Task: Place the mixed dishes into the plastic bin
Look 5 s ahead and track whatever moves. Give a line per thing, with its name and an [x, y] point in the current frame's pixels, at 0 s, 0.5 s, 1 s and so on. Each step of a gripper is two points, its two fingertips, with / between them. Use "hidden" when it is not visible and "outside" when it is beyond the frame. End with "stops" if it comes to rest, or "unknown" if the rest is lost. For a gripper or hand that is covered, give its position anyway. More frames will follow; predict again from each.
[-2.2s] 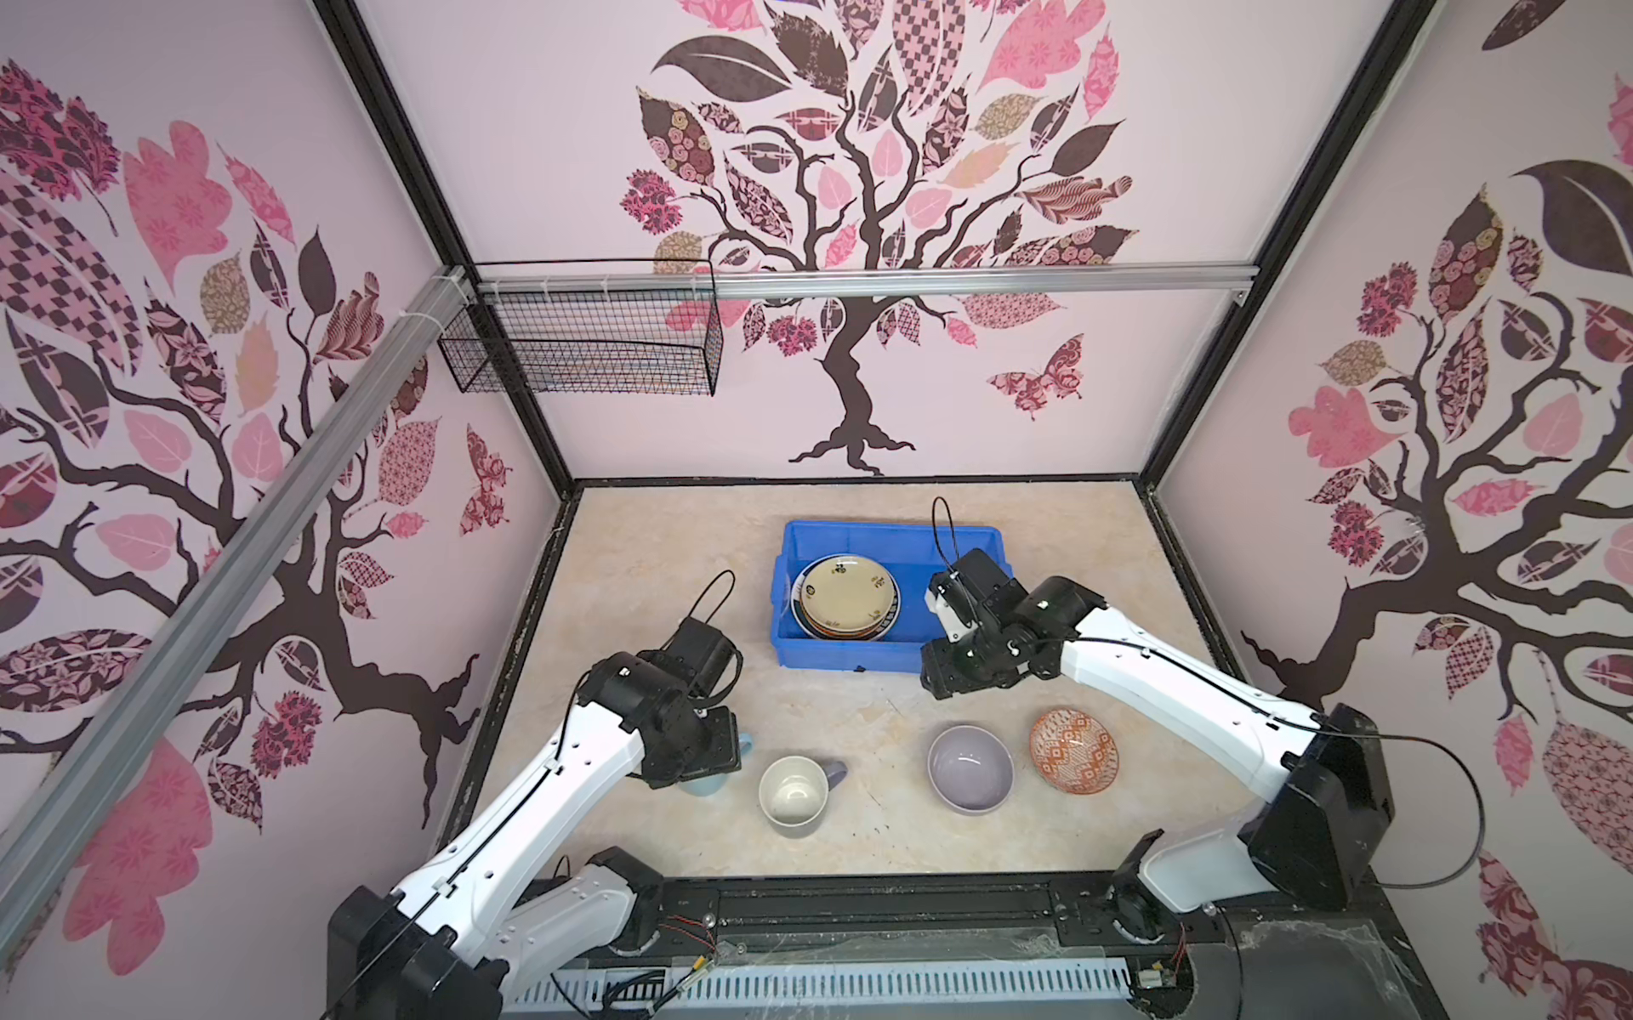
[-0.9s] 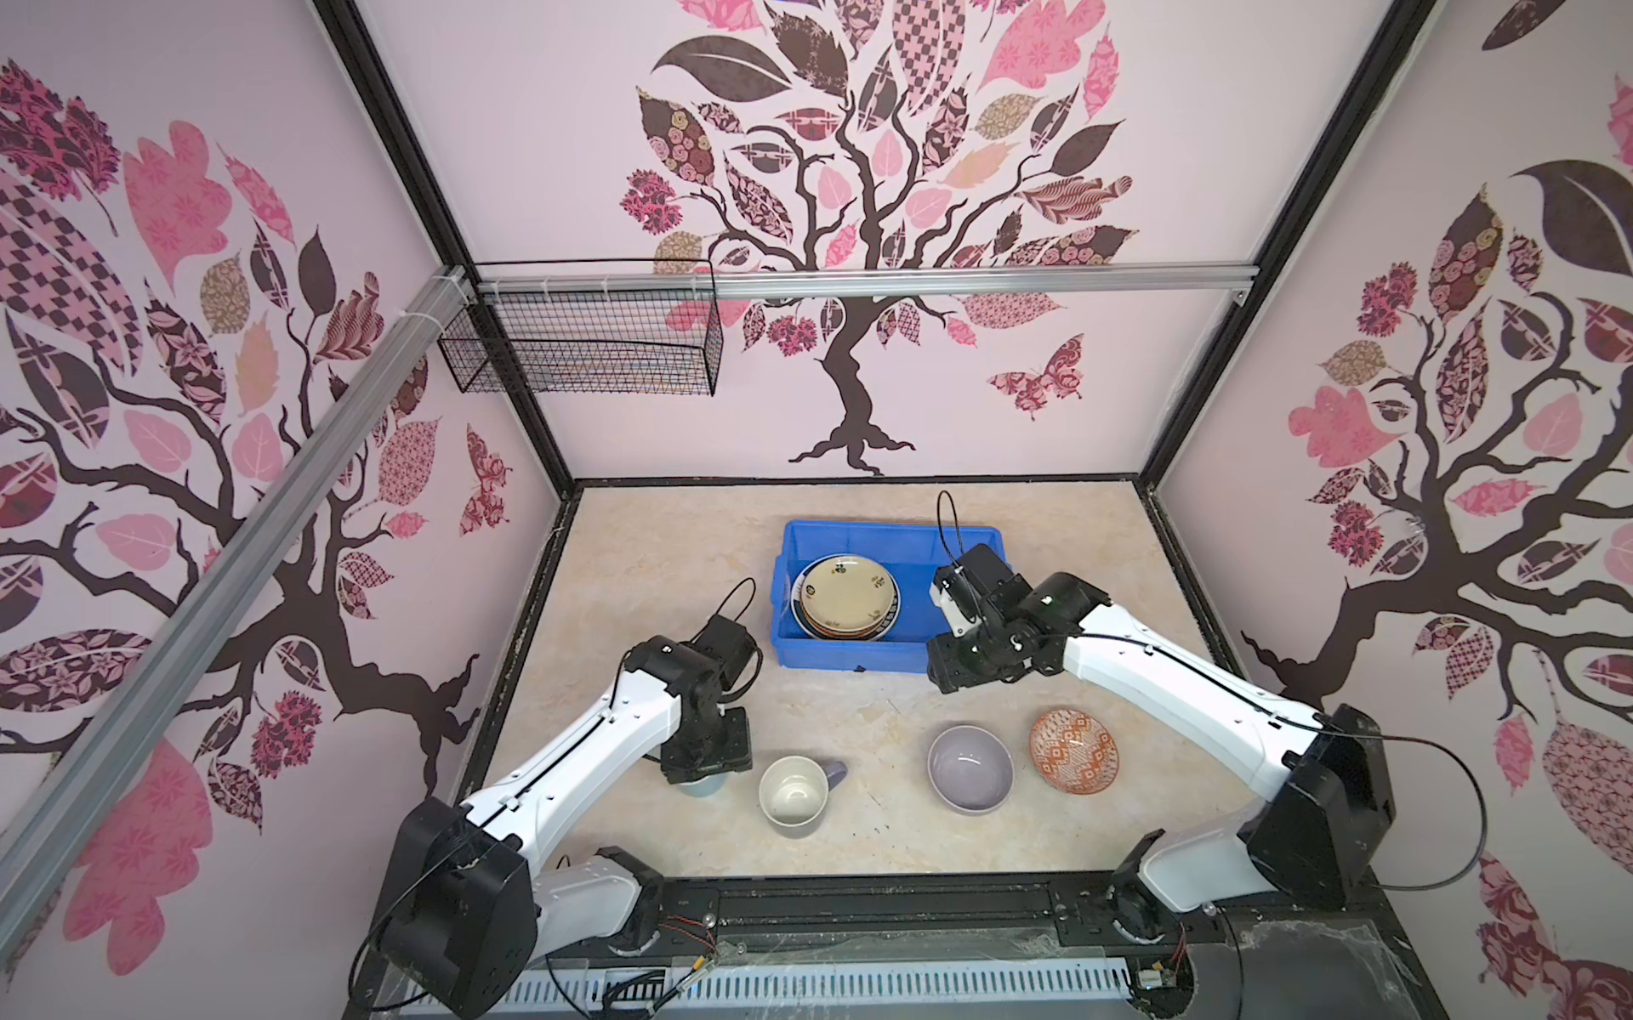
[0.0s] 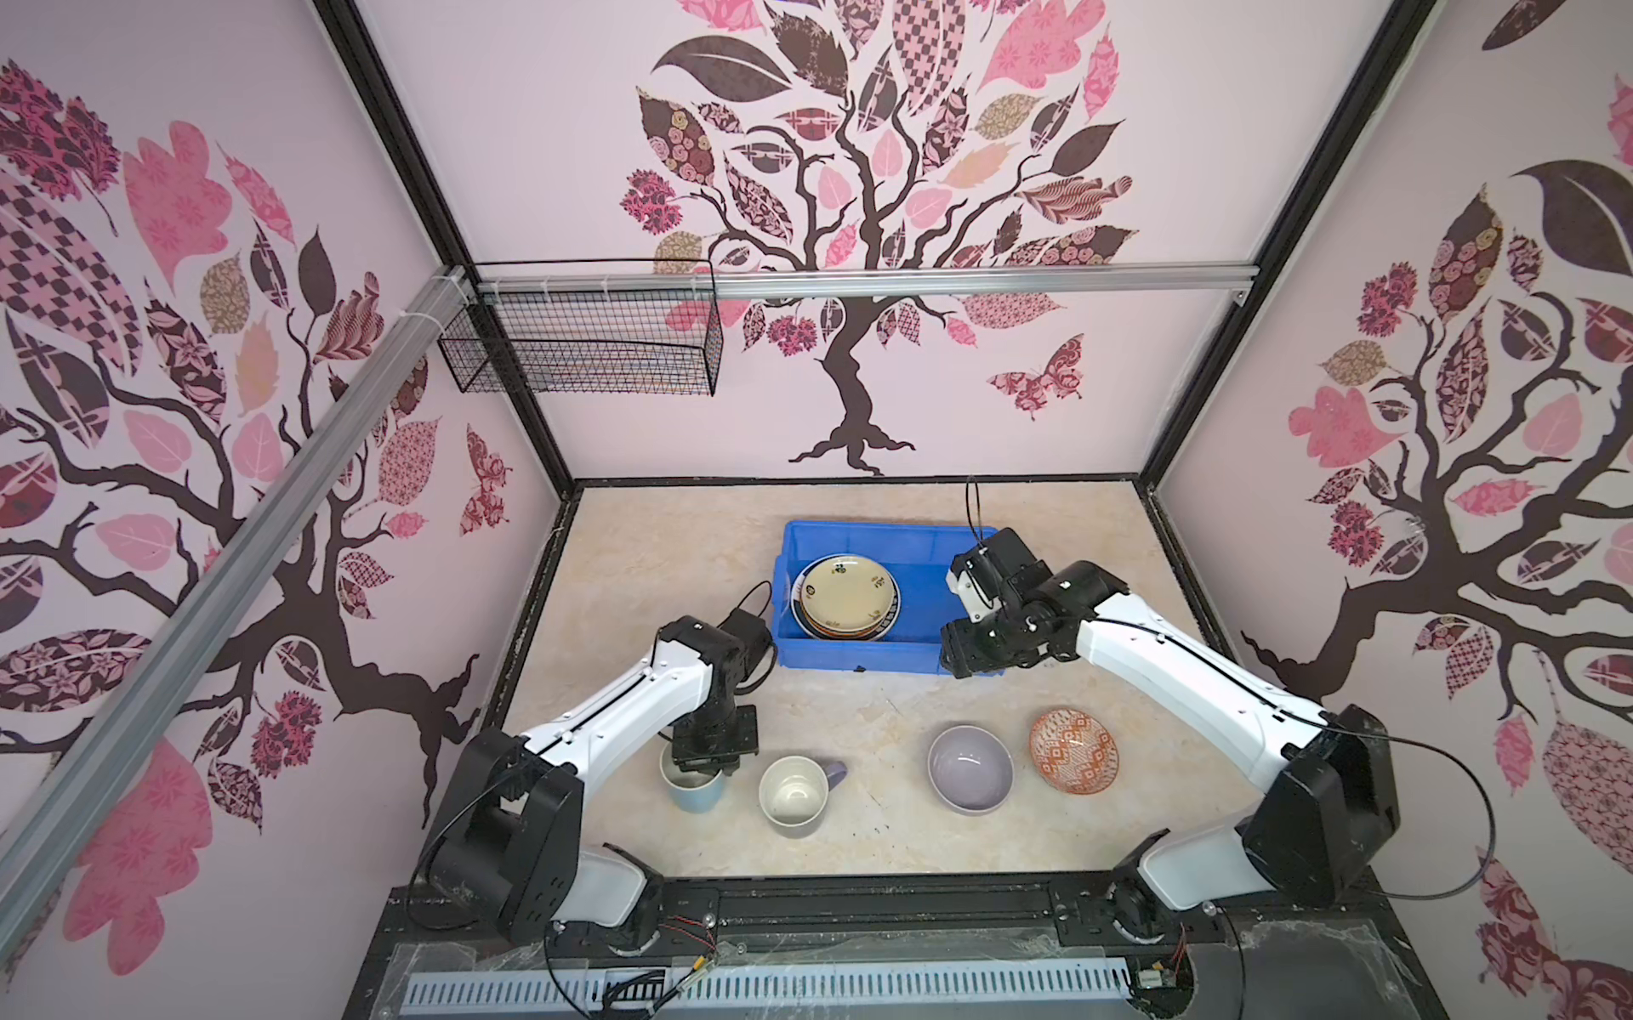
light blue mug: [694, 775] [714, 691] [782, 601] [876, 585] [920, 605] [938, 615] [950, 620] stops
left gripper: [694, 765]/[709, 762] [713, 681]/[728, 678] [780, 592]/[796, 591] [875, 579]/[890, 581] [920, 600]/[935, 605] [936, 611]/[952, 616] [945, 617]/[964, 623] [940, 608]/[979, 617] [869, 551]/[908, 544] [785, 607]/[817, 590] [714, 694]/[745, 673]
right gripper: [942, 648]/[967, 668] [944, 626]/[968, 646] [976, 617]/[998, 639] [1002, 626]/[1023, 651] [1026, 640]/[1044, 670] [1036, 648]/[1053, 678] [1040, 653]/[1055, 683] [1036, 649]/[1051, 678] [1028, 629]/[1044, 658] [1004, 607]/[1022, 632] [977, 584]/[998, 607]

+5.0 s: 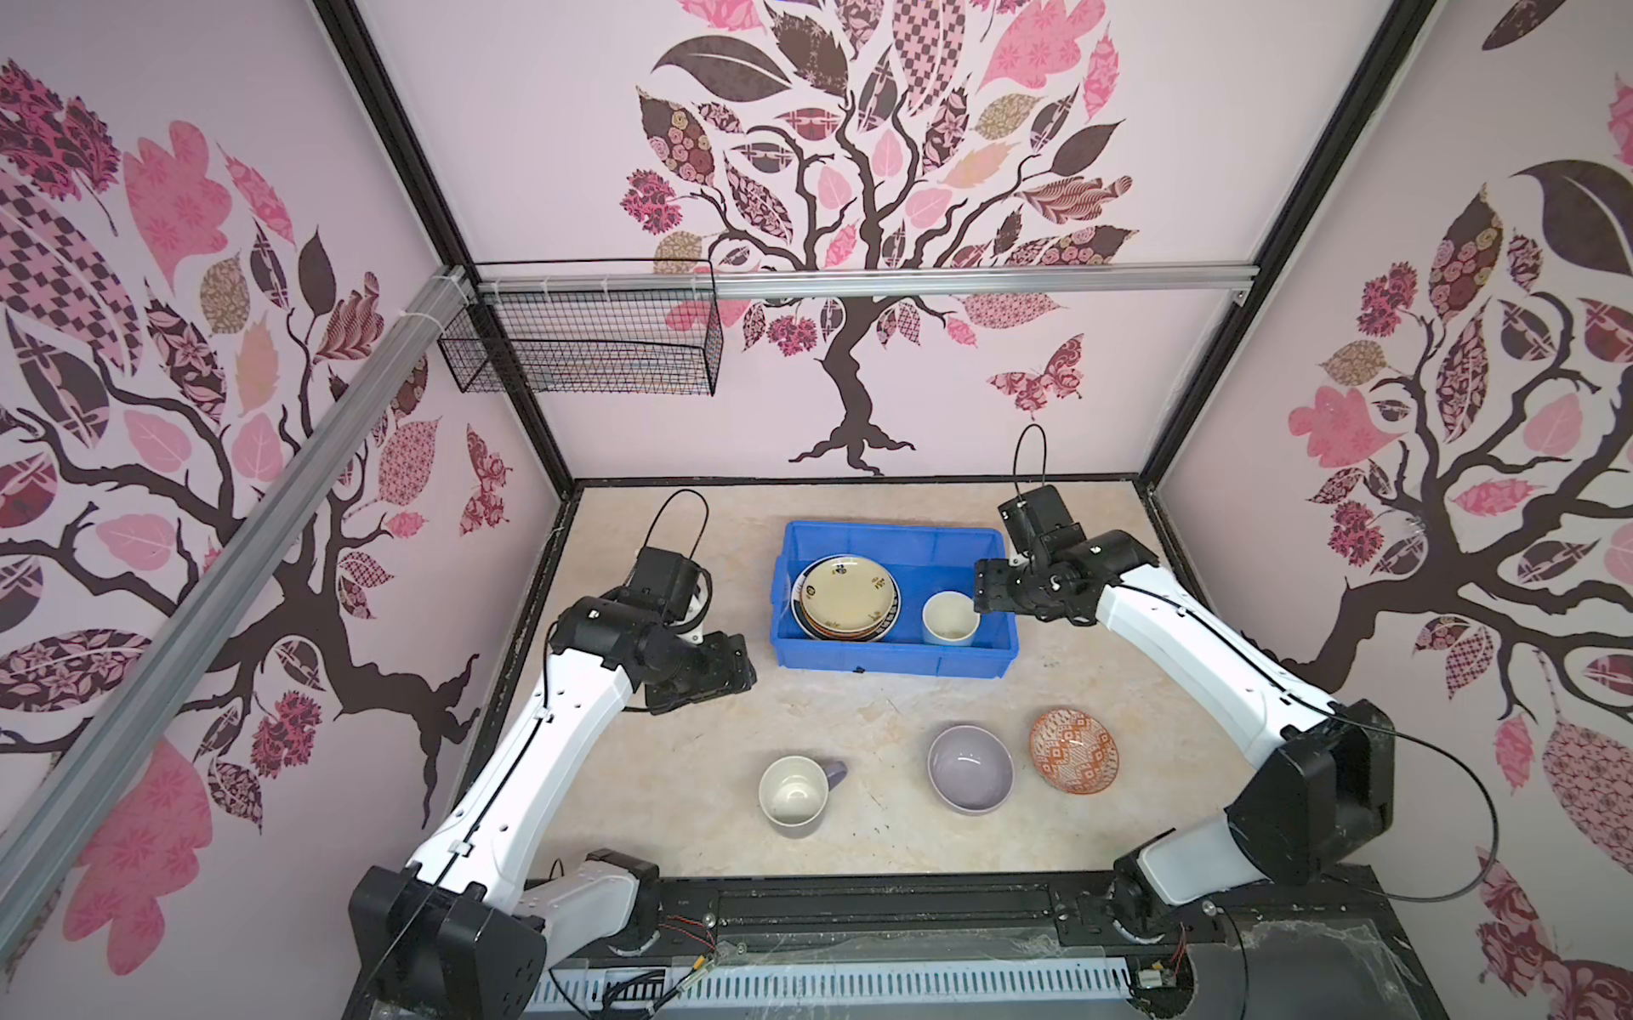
light blue mug: [952, 620] [952, 620] [952, 620] [952, 620] [952, 620] [952, 620] [951, 619] [942, 615] [919, 629] [908, 641] [903, 650]
lavender mug with cream interior: [796, 796] [796, 796] [796, 796] [808, 765] [819, 734] [824, 625] [834, 595] [809, 604] [791, 600] [804, 588] [827, 577]
blue plastic bin: [893, 597] [893, 597] [893, 597] [893, 597] [893, 597] [893, 597] [892, 596] [888, 592] [861, 608] [850, 621] [845, 630]
stack of cream plates: [845, 597] [845, 597] [845, 597] [845, 597] [845, 597] [845, 597] [844, 596] [842, 592] [815, 612] [802, 627] [796, 637]
left gripper: [714, 694]/[745, 673] [717, 757]/[760, 745] [745, 778]/[778, 773] [765, 750]/[788, 747] [786, 722]/[799, 722] [791, 612]/[804, 612] [798, 585]/[811, 585] [773, 597]/[786, 597] [758, 595]/[771, 595] [769, 583]/[782, 583] [792, 571]/[805, 572]
right gripper: [977, 584]/[998, 607] [982, 592]/[1000, 615] [995, 607]/[1013, 632] [1007, 599]/[1023, 625] [1018, 592]/[1033, 617] [1008, 569]/[1026, 586] [997, 564]/[1012, 568] [995, 564]/[1008, 566] [967, 572]/[979, 574] [948, 571]/[968, 579] [947, 567]/[973, 582]

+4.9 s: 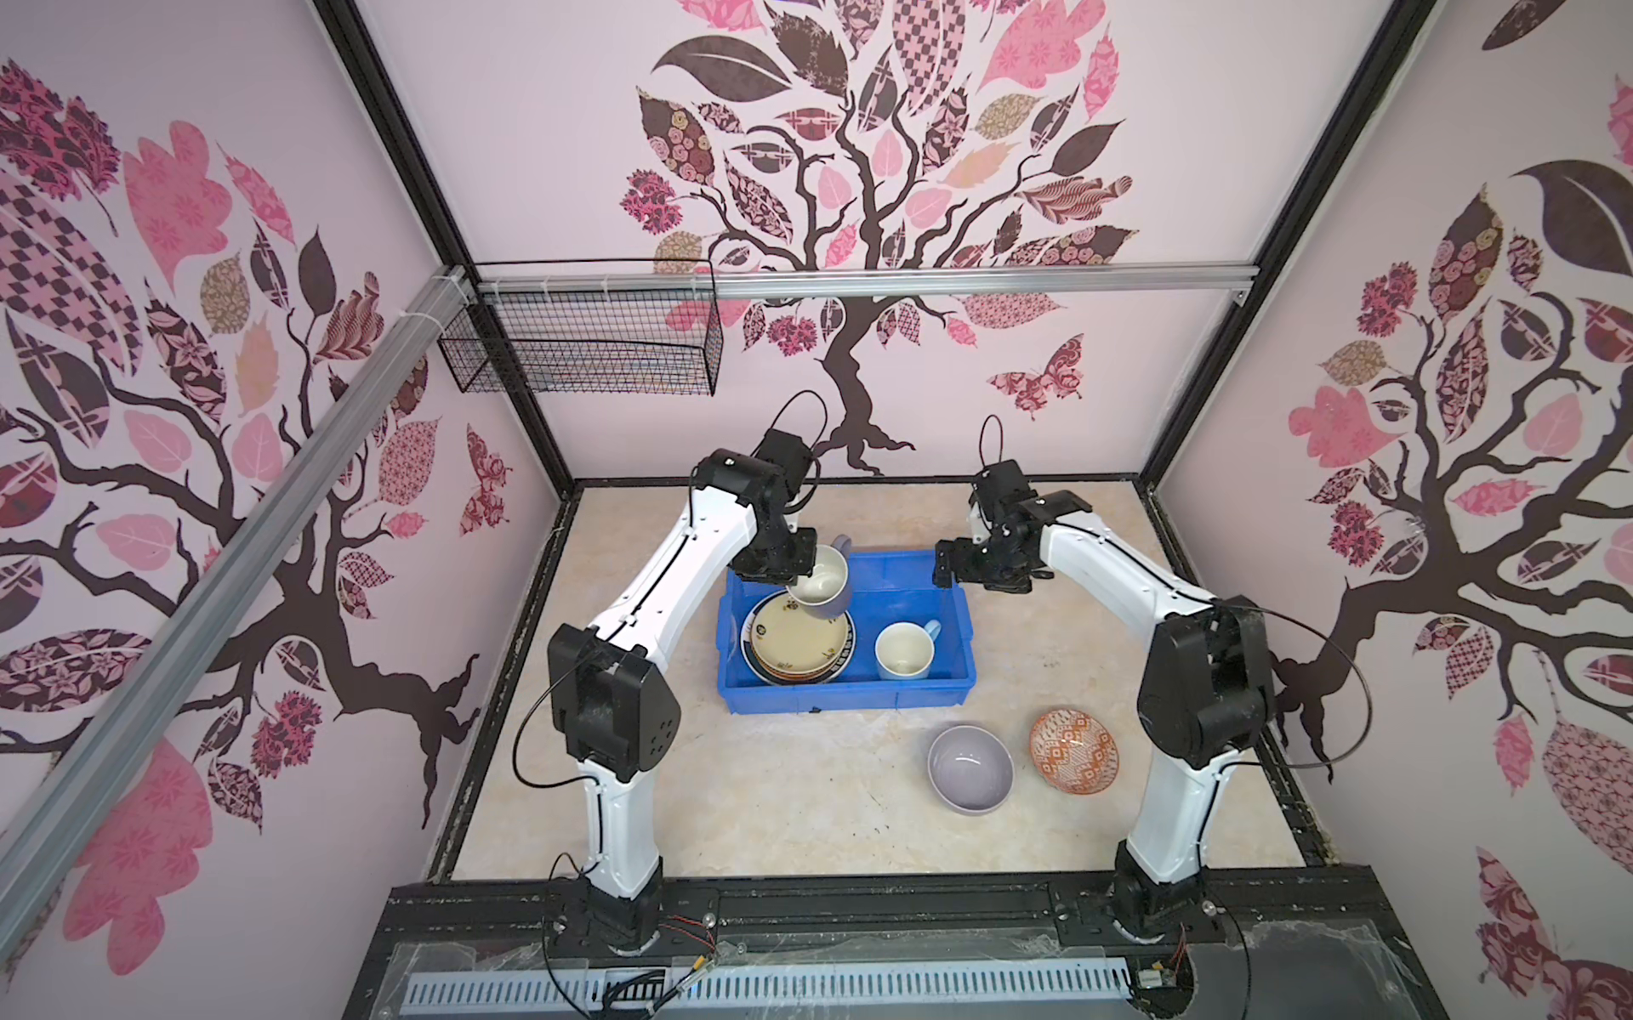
lavender mug with cream interior: [819, 576] [860, 581] [885, 599] stops
left gripper: [783, 571]/[796, 571] [827, 571]/[840, 574] [855, 589]/[867, 592] [856, 590]/[870, 592] [855, 582]/[879, 586] [840, 551]/[881, 555] [804, 609]/[843, 607] [785, 691]/[821, 685] [849, 733]/[883, 739] [909, 750]/[938, 758] [922, 753]/[946, 762]
right gripper: [936, 569]/[964, 581] [990, 561]/[1008, 584] [1008, 584]/[1023, 609] [1011, 587]/[1027, 615] [1014, 591]/[1029, 619] [1024, 599]/[1039, 625] [1014, 668]/[1033, 692] [1006, 728]/[1027, 753] [1036, 705]/[1048, 738] [1071, 711]/[1078, 747] [1080, 720]/[1085, 756]

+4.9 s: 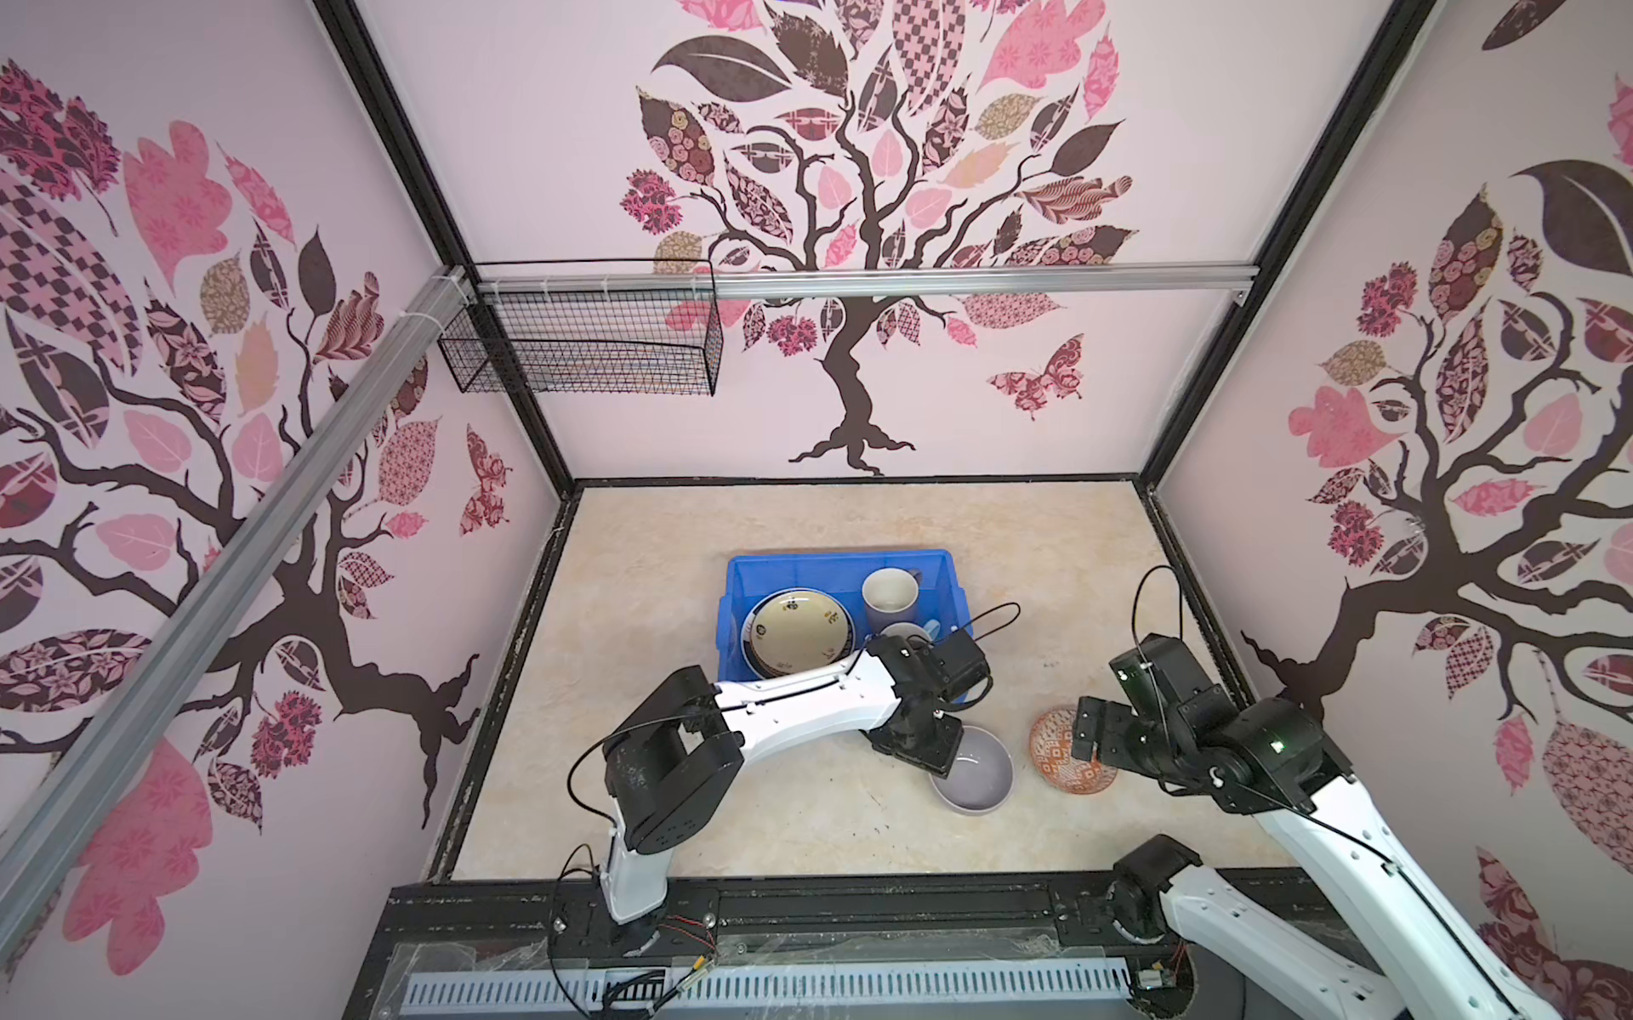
lavender bowl: [970, 768] [970, 768] [968, 766] [956, 754] [936, 734] [832, 637] [801, 627] stops
left gripper: [921, 752]/[947, 762] [927, 754]/[944, 760] [930, 751]/[944, 757] [919, 738]/[932, 743] [898, 719]/[911, 724] [791, 629]/[804, 631] [759, 616]/[774, 616] [755, 611]/[779, 609] [750, 605]/[783, 603] [752, 597]/[790, 592] [763, 584]/[799, 572]
right gripper: [1079, 722]/[1084, 757] [1081, 713]/[1087, 749] [1080, 711]/[1087, 747] [1069, 694]/[1076, 730] [1051, 666]/[1059, 701] [1023, 623]/[1035, 658] [1011, 606]/[1024, 637] [1014, 604]/[1026, 634] [1016, 601]/[1029, 631] [1022, 622]/[1037, 652] [1031, 680]/[1053, 706]

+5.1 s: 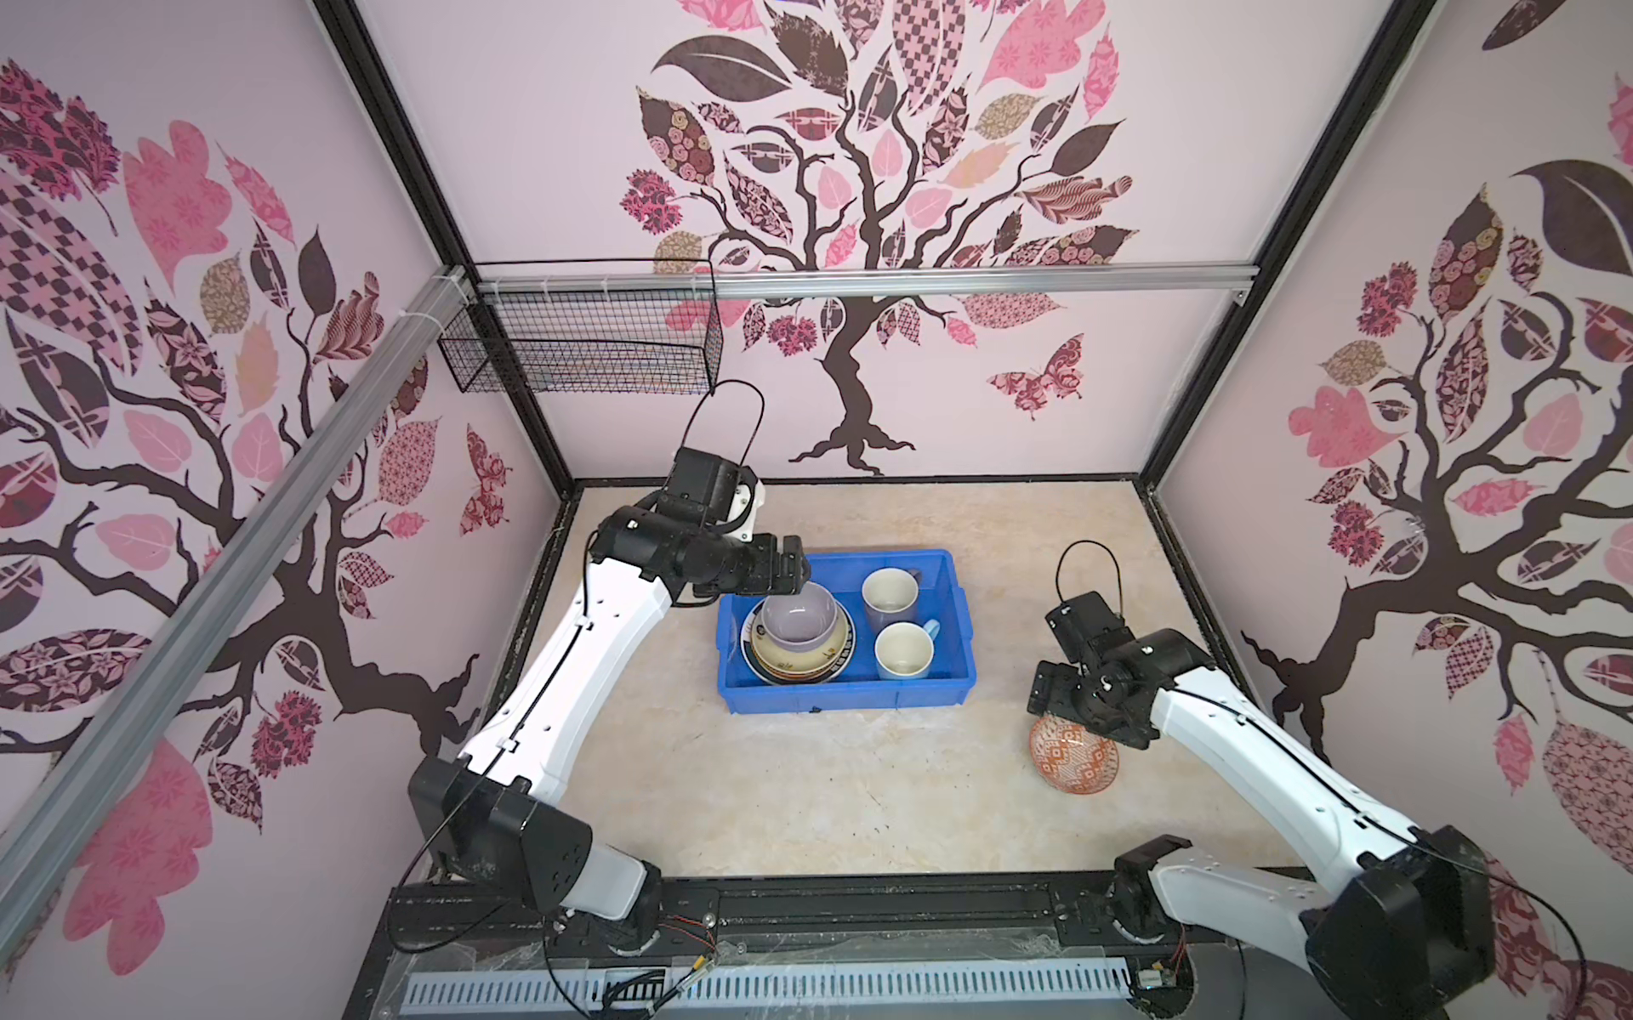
orange patterned bowl: [1074, 750] [1074, 750] [1074, 750] [1072, 747] [1056, 736] [1037, 727] [1041, 700] [1045, 658] [1020, 606] [977, 558] [883, 535]
left gripper: [766, 581]/[801, 569] [760, 620]/[799, 609] [760, 627]/[796, 615] [758, 632]/[794, 619] [766, 628]/[801, 615] [773, 618]/[808, 605] [771, 612]/[807, 599] [769, 602]/[806, 589] [758, 595]/[795, 581] [737, 592]/[771, 576] [702, 615]/[732, 597]
right gripper: [1033, 691]/[1056, 717] [1054, 737]/[1087, 762] [1067, 752]/[1095, 775] [1071, 764]/[1087, 778] [1066, 757]/[1078, 768] [1059, 738]/[1070, 748] [1062, 712]/[1073, 722] [1069, 671]/[1079, 681] [1047, 617]/[1057, 627] [1005, 566]/[1016, 576] [911, 538]/[919, 548]

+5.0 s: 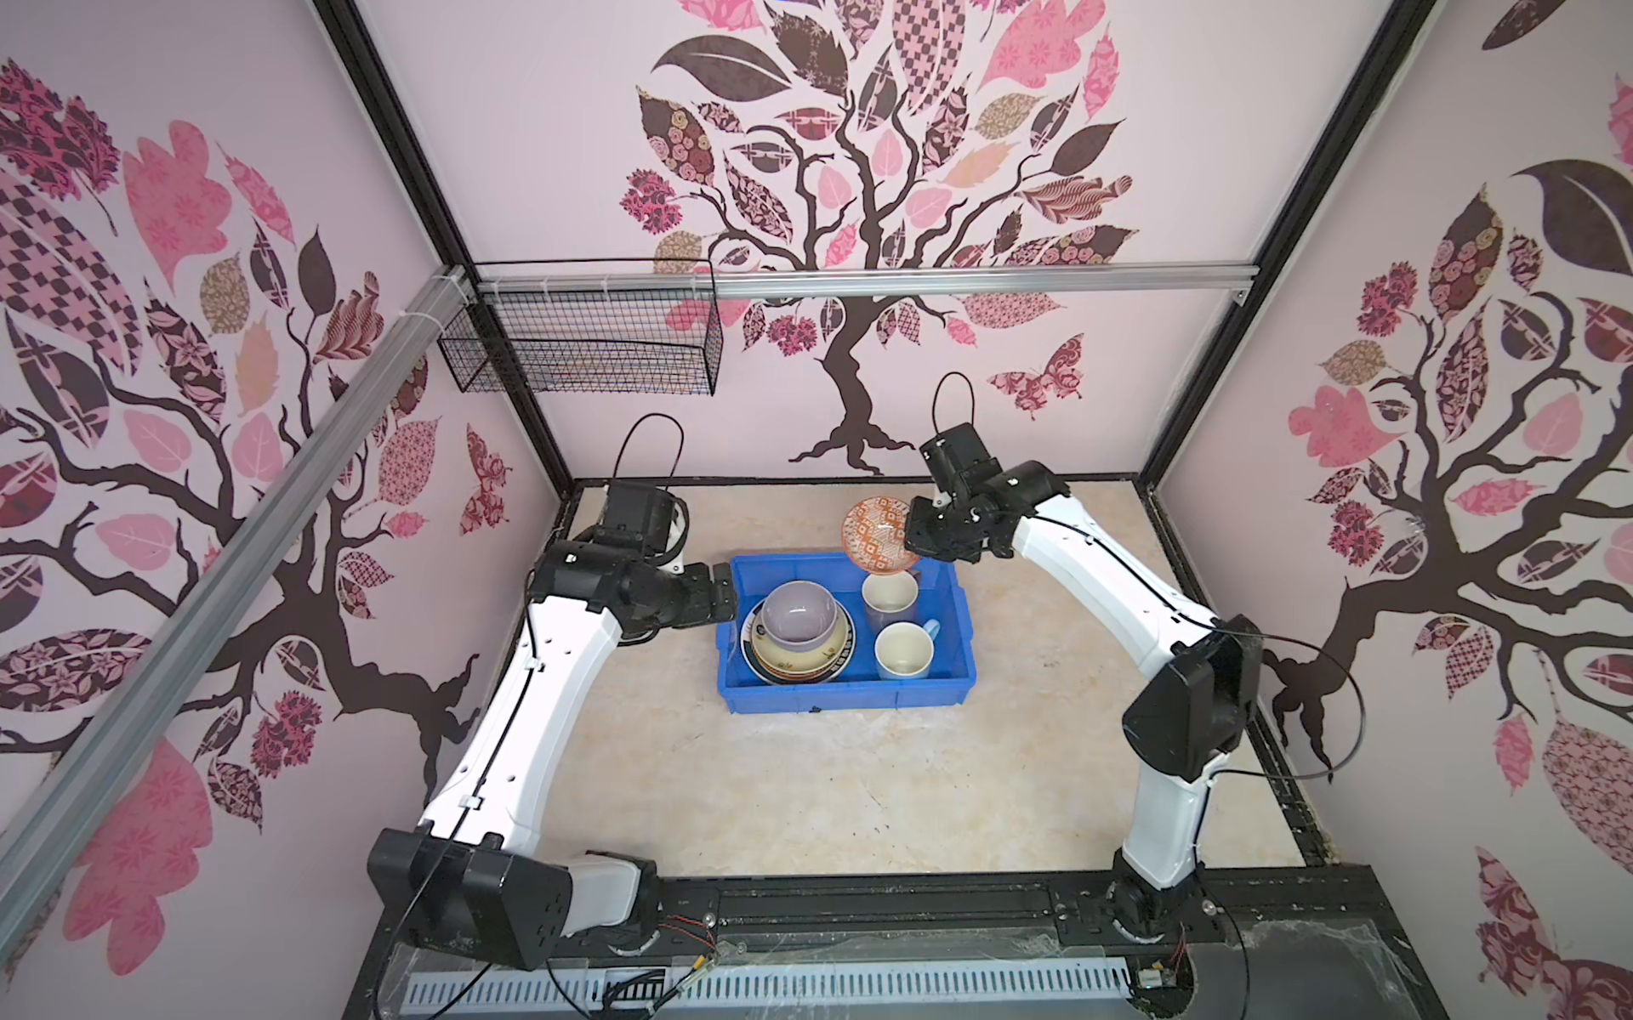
orange patterned bowl: [883, 535] [806, 566] [805, 593] [804, 611] stops
left gripper: [702, 615]/[732, 597] [694, 630]/[725, 612] [696, 636]/[725, 616] [697, 640]/[725, 620] [698, 638]/[728, 618] [700, 635]/[731, 615] [702, 632]/[732, 612] [698, 623]/[727, 603] [689, 629]/[715, 607] [680, 635]/[705, 613] [675, 635]/[698, 614]
right gripper: [911, 538]/[919, 548] [834, 556]/[842, 566] [831, 578]/[841, 587] [827, 591]/[842, 600] [829, 590]/[853, 602] [838, 571]/[862, 587] [847, 541]/[870, 561] [956, 601]/[974, 627] [1015, 645]/[1032, 673] [1037, 650]/[1057, 677] [1055, 637]/[1080, 661]

